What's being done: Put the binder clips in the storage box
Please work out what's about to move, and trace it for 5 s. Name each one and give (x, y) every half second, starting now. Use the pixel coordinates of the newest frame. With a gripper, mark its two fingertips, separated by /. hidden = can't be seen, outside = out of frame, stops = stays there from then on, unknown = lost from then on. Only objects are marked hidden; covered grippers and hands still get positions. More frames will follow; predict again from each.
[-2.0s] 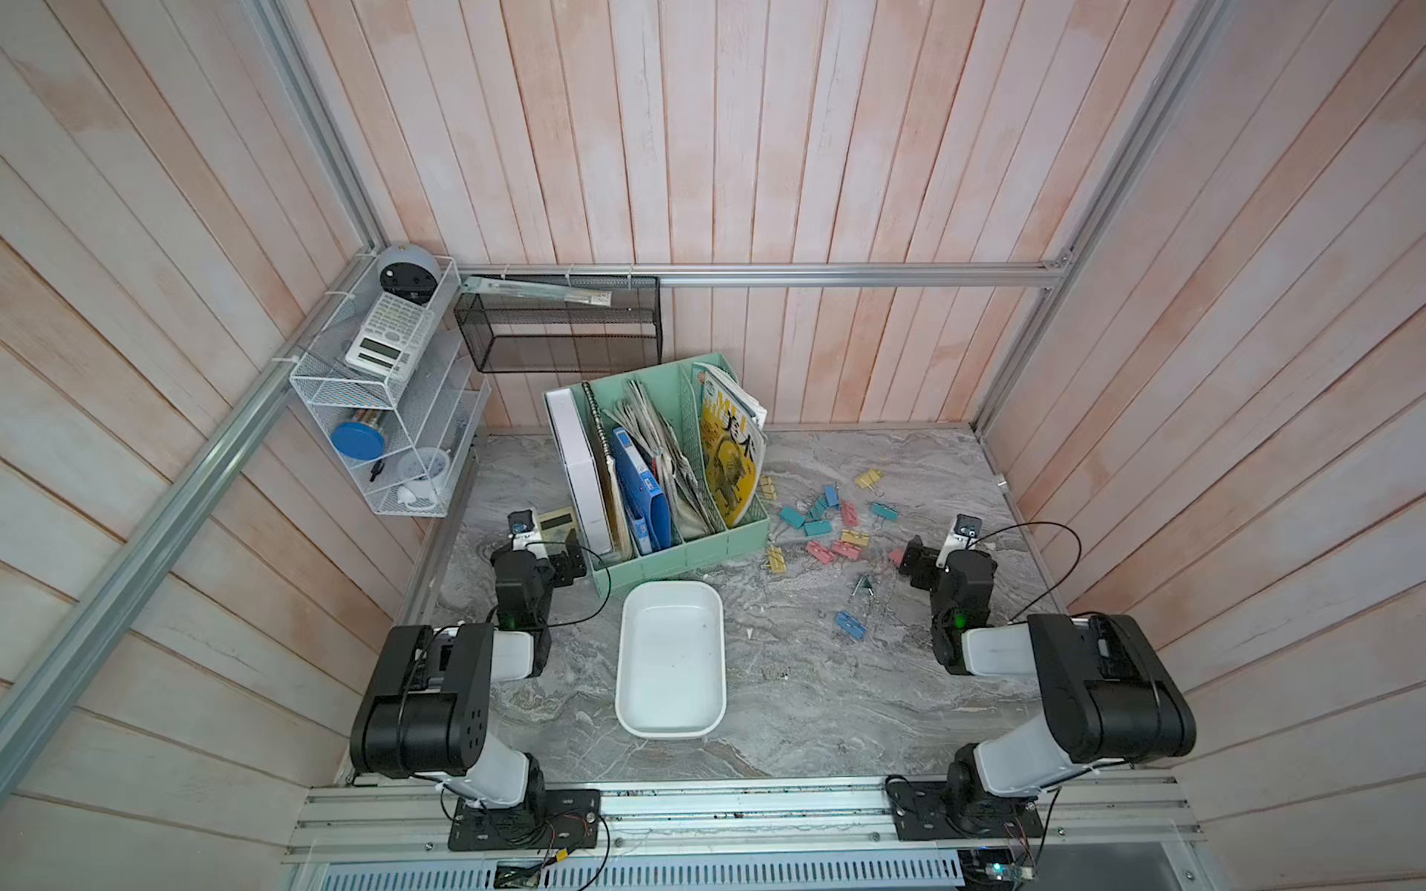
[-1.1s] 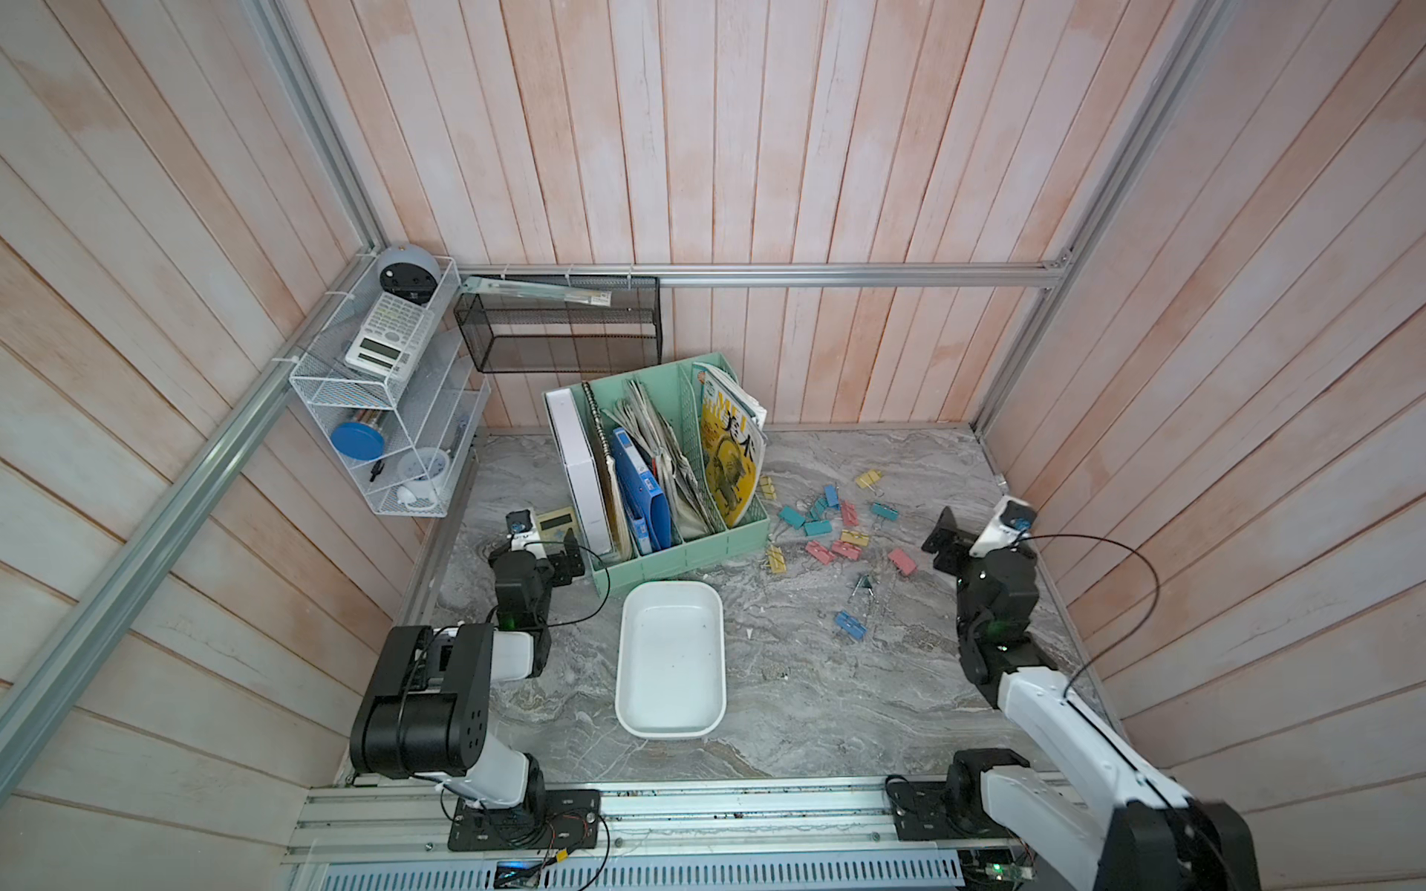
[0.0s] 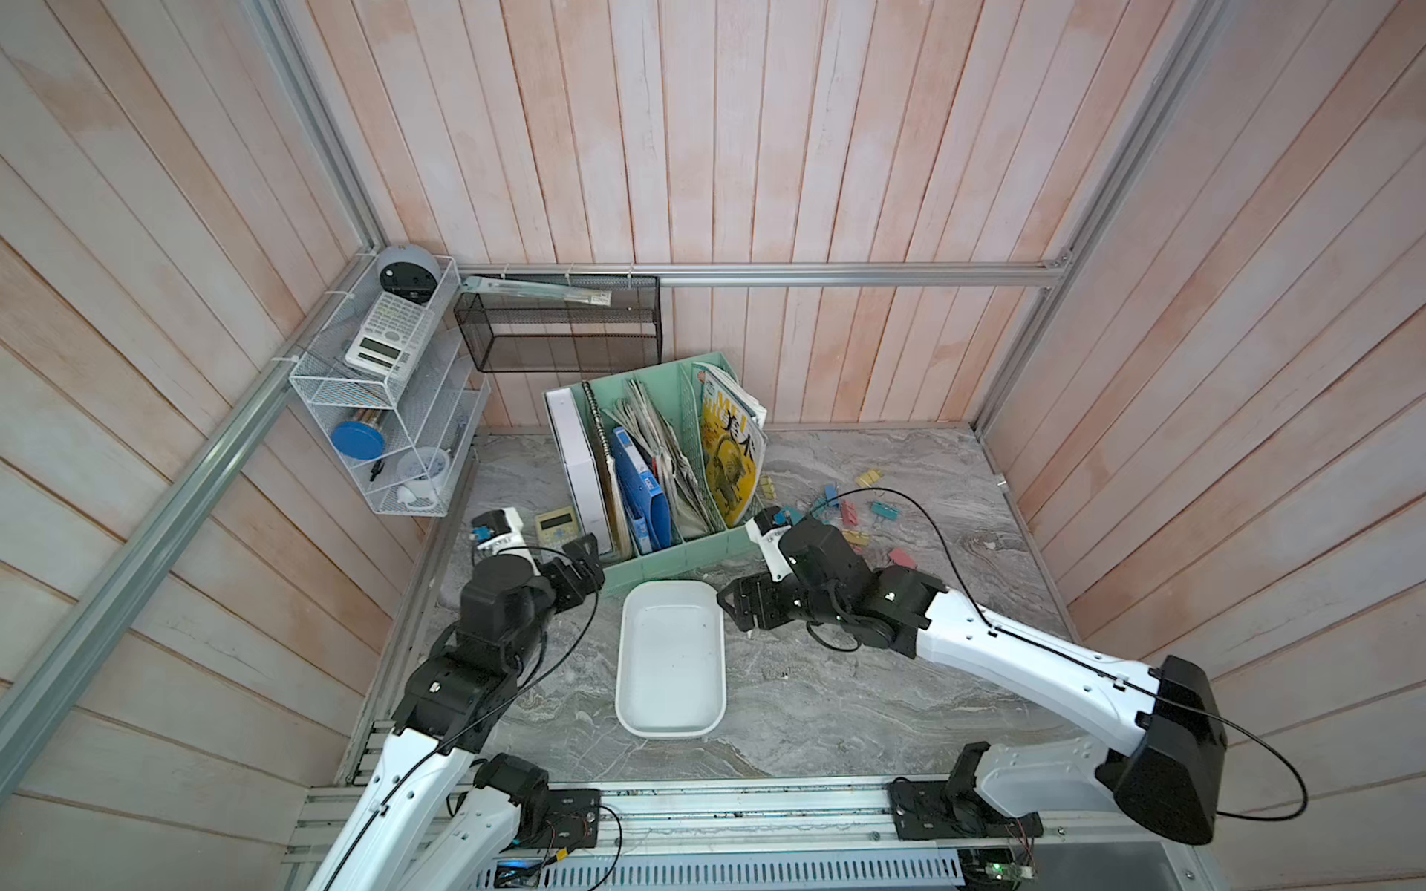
white storage box: (671, 659) (671, 659) (708, 656) (745, 658) (746, 659) (757, 664) (766, 677) stops
yellow binder clip: hidden (775, 557) (775, 557) (775, 557) (775, 557) (775, 557) (775, 557) hidden hidden (780, 586) (749, 647)
robot's left gripper: (537, 563)/(592, 539) (604, 636)/(658, 627) (678, 615)/(684, 617) (735, 608)/(739, 615) (685, 473)/(736, 515) (620, 455)/(685, 469) (631, 471)/(694, 487) (640, 481)/(702, 501) (638, 483)/(700, 503) (632, 484)/(693, 503) (615, 477)/(679, 490)
robot's right gripper: (719, 598)/(760, 585) (762, 624)/(804, 610) (761, 633)/(806, 614) (798, 618)/(843, 608) (792, 624)/(810, 619) (831, 652)/(836, 651) (828, 615)/(851, 612) (759, 563)/(779, 556) (771, 551)/(778, 548) (791, 548)/(793, 548) (755, 664)/(756, 664)

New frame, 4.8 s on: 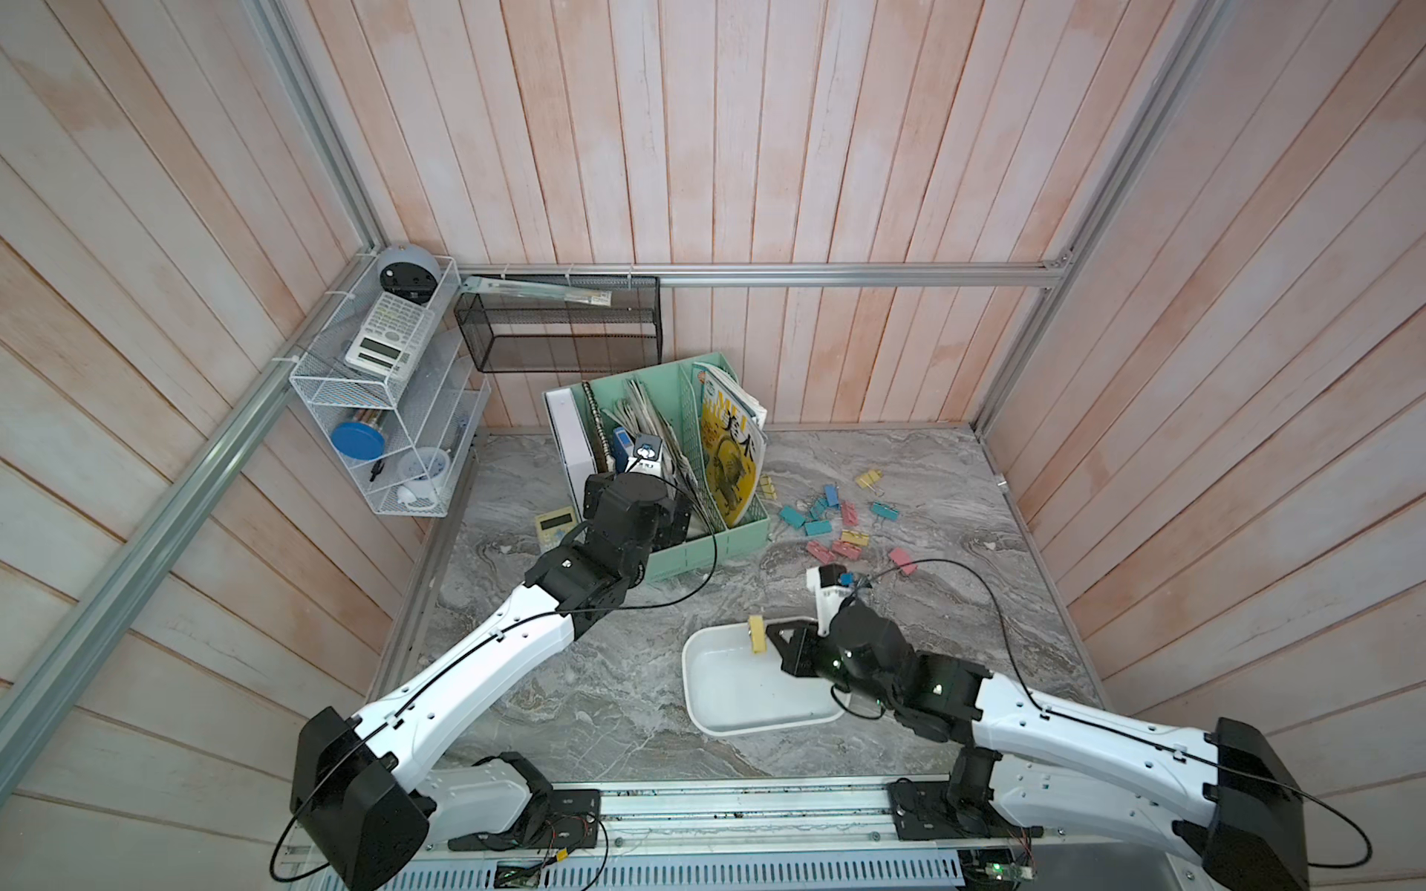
yellow binder clip: (760, 635) (732, 665) (715, 672) stops
blue binder clip: hidden (849, 624) (849, 624) (849, 624) (849, 624) (849, 624) (849, 624) (850, 624) (836, 613) (781, 629) (731, 698)
robot's left gripper: (615, 477)/(679, 490) (623, 481)/(685, 496) (628, 482)/(690, 501) (630, 484)/(691, 502) (632, 485)/(692, 505) (635, 486)/(695, 507) stops
robot's right gripper: (769, 627)/(770, 627) (741, 672)/(742, 673) (723, 669)/(724, 670) (708, 664)/(712, 666) (748, 637)/(769, 643) (860, 587)/(882, 603) (846, 606)/(865, 637) (846, 617)/(852, 630) (865, 606)/(866, 607) (764, 659)/(765, 659) (736, 705)/(737, 705)

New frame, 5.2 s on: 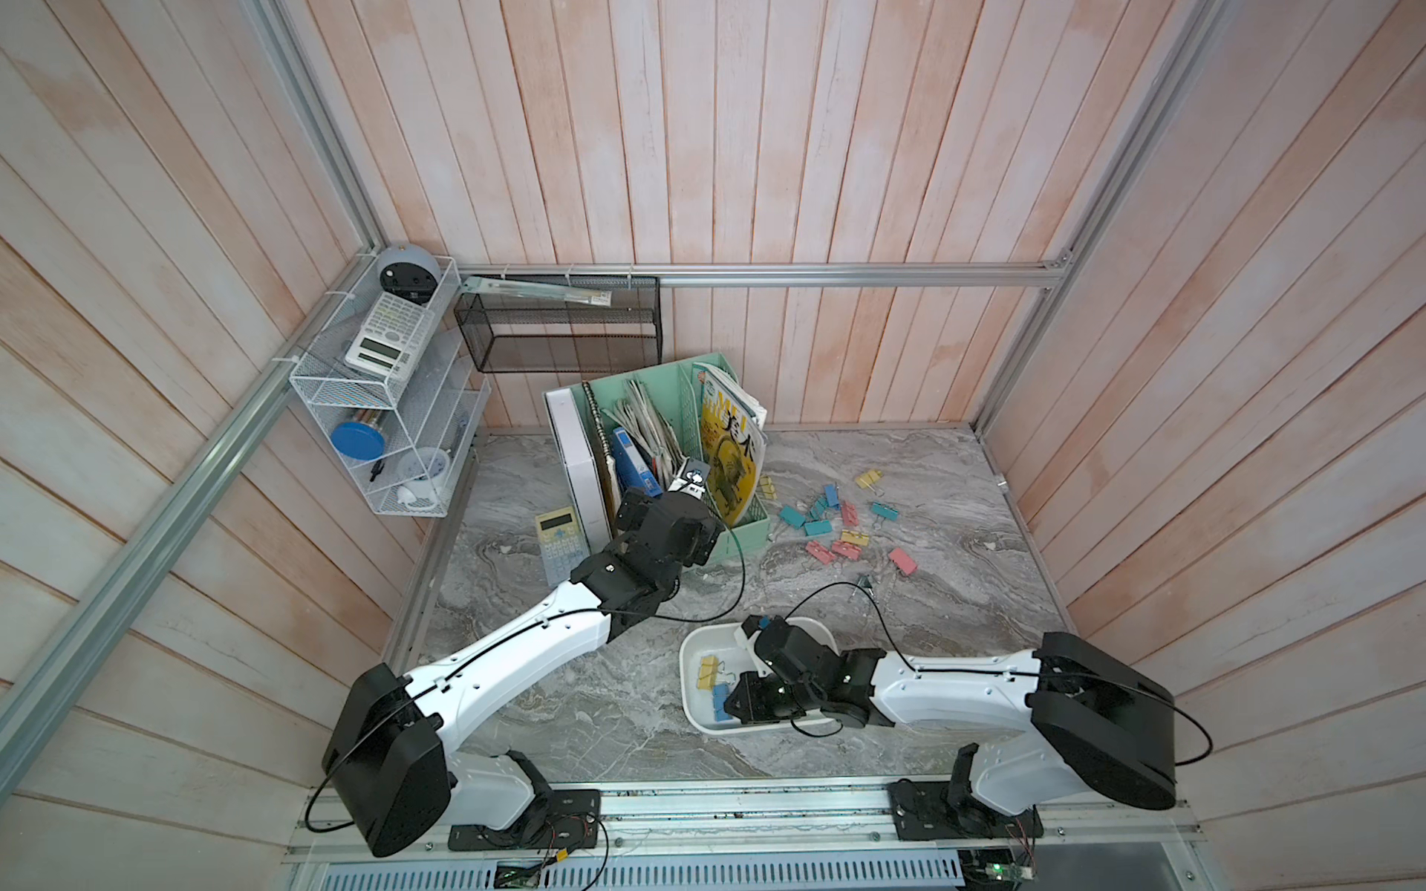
teal binder clip: (862, 586) (862, 586) hidden hidden hidden (849, 566) (831, 579) (831, 579) (831, 579) (831, 579) hidden
robot's left gripper: (644, 491)/(701, 515) (644, 491)/(701, 515) (646, 492)/(702, 516) (650, 493)/(707, 518) (662, 497)/(718, 526) (776, 565)/(808, 630) (807, 582)/(821, 621) (819, 582)/(832, 608) (813, 575)/(822, 591) (810, 591)/(811, 593) (785, 606)/(787, 607)
robot's right gripper: (726, 707)/(727, 707) (727, 701)/(739, 700) (858, 566)/(878, 574) (853, 582)/(885, 594) (860, 583)/(870, 585) (852, 573)/(860, 577) (833, 590)/(836, 595) (830, 591)/(833, 597) (832, 591)/(835, 596) (832, 582)/(840, 598) (860, 558)/(869, 580)

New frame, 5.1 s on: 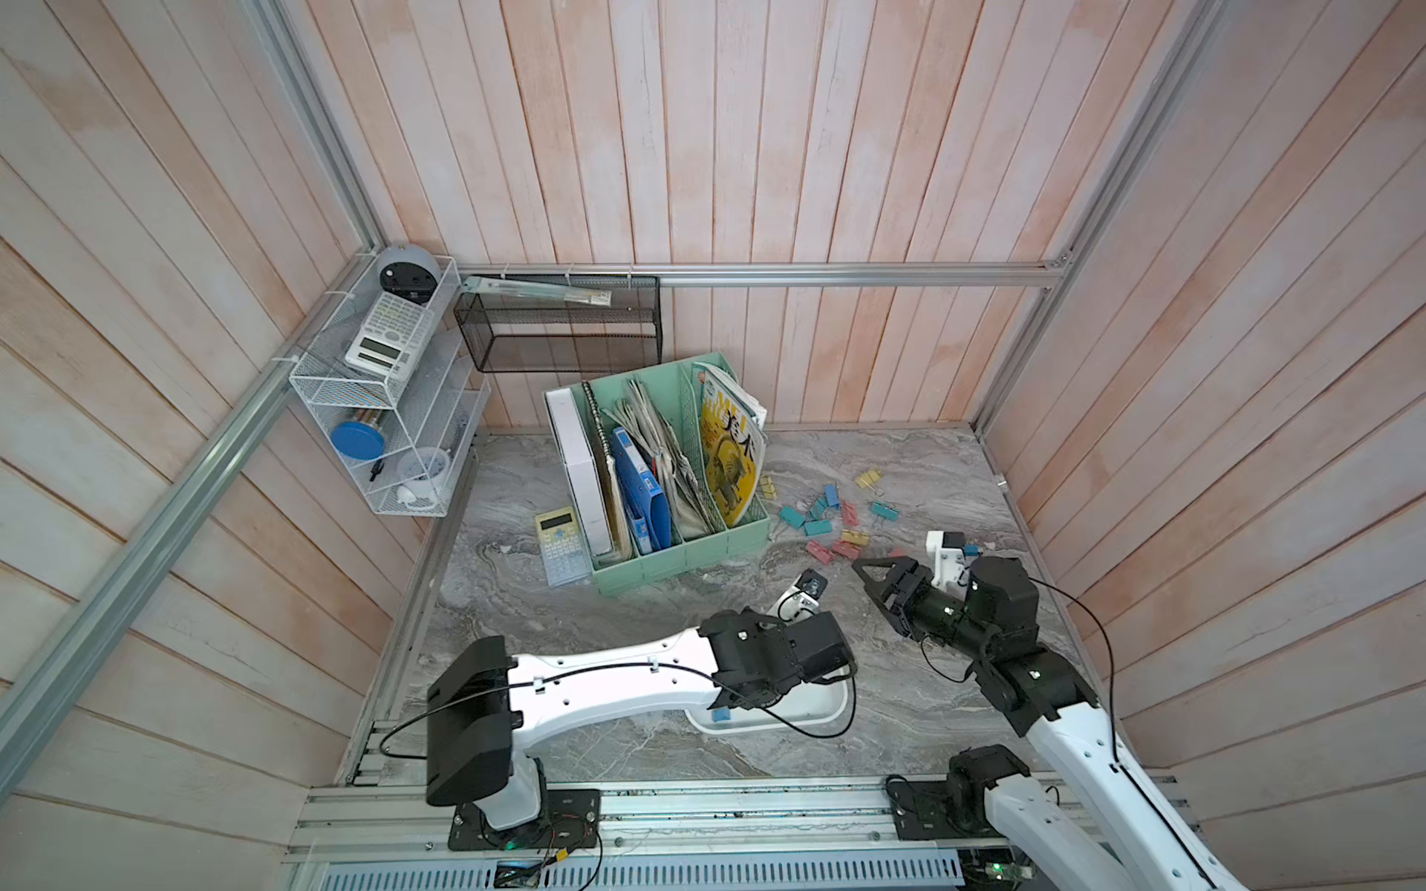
pink binder clip: (820, 552) (820, 552) (820, 552) (820, 552) (820, 552) hidden (822, 503) (769, 653) (751, 684) stops
robot's left gripper: (769, 631)/(770, 632) (723, 657)/(727, 659) (731, 623)/(749, 630) (596, 586)/(654, 584) (621, 571)/(677, 573) (625, 570)/(681, 574) stops
robot's right gripper: (855, 562)/(866, 585) (853, 577)/(866, 597) (861, 581)/(883, 600) (842, 551)/(861, 577) (804, 534)/(812, 560) (815, 550)/(815, 551) (811, 530)/(812, 530) (786, 684)/(787, 684) (771, 714)/(772, 714) (755, 700)/(765, 697) (858, 578)/(875, 588)

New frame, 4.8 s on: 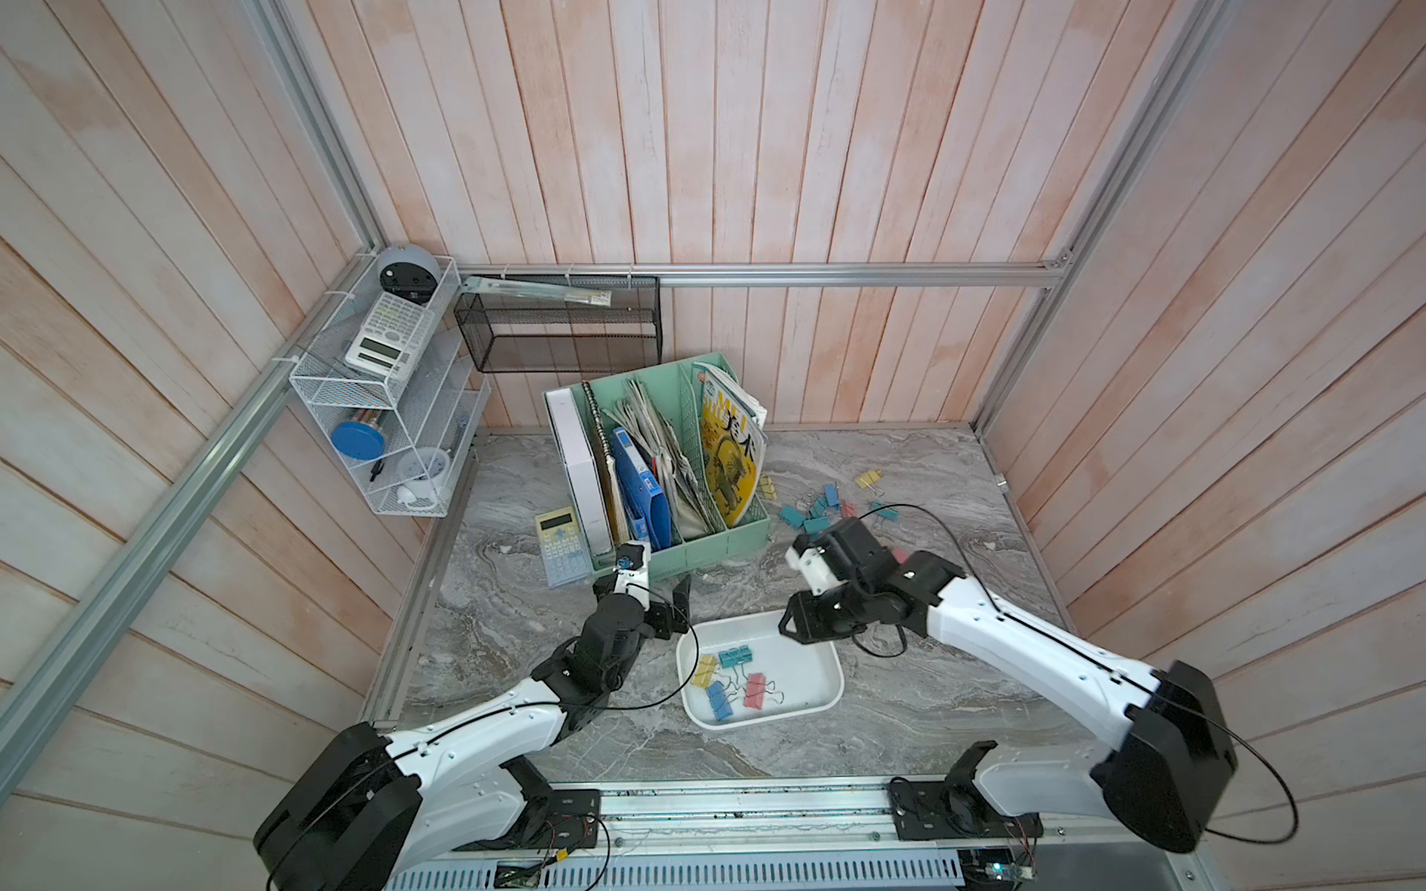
pink binder clip: hidden (856, 548) (856, 545) hidden hidden hidden (755, 677) (741, 680) (735, 683) stops
robot's right gripper: (780, 630)/(797, 628) (875, 550)/(891, 576) (853, 532)/(862, 556) (849, 527)/(854, 544) (848, 555)/(848, 556) (794, 610)/(794, 610) (768, 703)/(769, 703) (750, 697)/(754, 696) (747, 656)/(757, 653) (882, 558)/(895, 573) (869, 526)/(879, 551)

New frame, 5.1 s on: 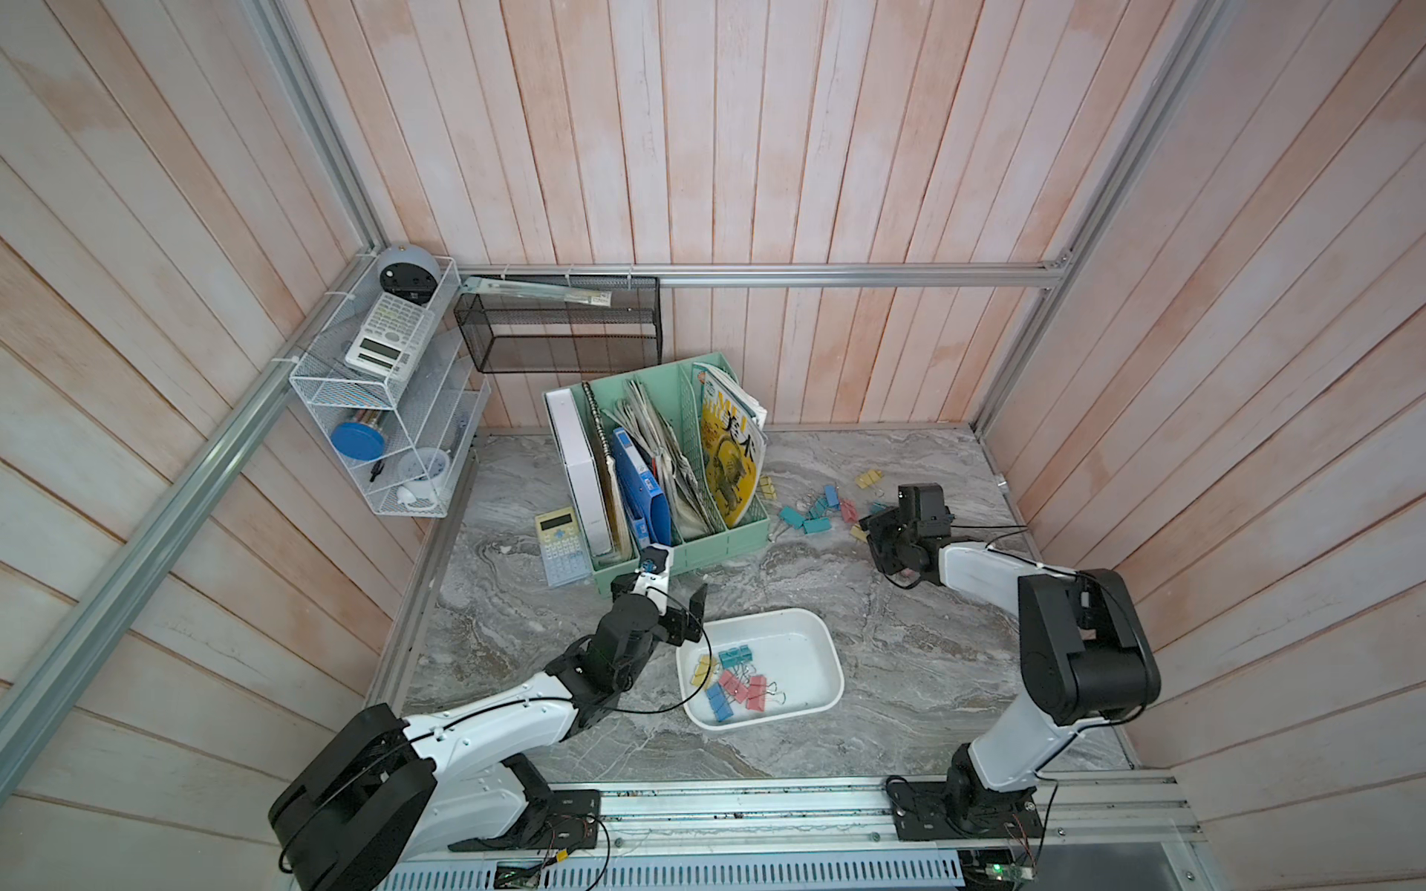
yellow binder clip: (864, 532) hidden (856, 526) (803, 572) (763, 660) (748, 673) stops
robot's right gripper: (862, 521)/(872, 547) (857, 529)/(858, 534) (865, 532)/(865, 533) (802, 632)/(803, 632) (779, 674)/(780, 673) (760, 682)/(762, 681) (755, 672)/(770, 669) (889, 565)/(907, 581) (898, 540)/(928, 560) (884, 560)/(931, 580) (884, 545)/(923, 569)

